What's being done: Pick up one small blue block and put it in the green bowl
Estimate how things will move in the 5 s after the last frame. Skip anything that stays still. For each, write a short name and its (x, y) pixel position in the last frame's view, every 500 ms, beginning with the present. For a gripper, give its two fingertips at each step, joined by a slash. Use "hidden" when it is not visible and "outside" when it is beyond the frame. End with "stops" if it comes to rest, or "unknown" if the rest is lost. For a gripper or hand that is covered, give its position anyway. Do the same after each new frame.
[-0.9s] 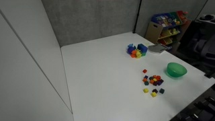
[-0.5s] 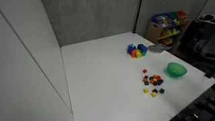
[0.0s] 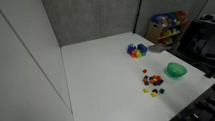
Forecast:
small dark blue-green block: (162, 91) (162, 91) (162, 91) (162, 91) (162, 91) (162, 91) (162, 91) (162, 91) (162, 91) (162, 88) (168, 79)
gripper: outside (214, 42)/(210, 49) (193, 57)/(187, 62) (189, 61)/(183, 66) (183, 66)/(177, 71) (176, 74)/(170, 79) (172, 82)/(168, 87) (168, 84)/(164, 91) (165, 88)/(162, 93) (163, 89)/(162, 91) (173, 75)/(171, 77)

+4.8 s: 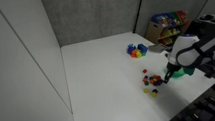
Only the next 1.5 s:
small dark blue-green block: (165, 81) (173, 76) (179, 71) (175, 72)
gripper: (167, 81)/(166, 83) (180, 69)/(178, 70) (188, 65)/(183, 66) (194, 62)/(187, 65)

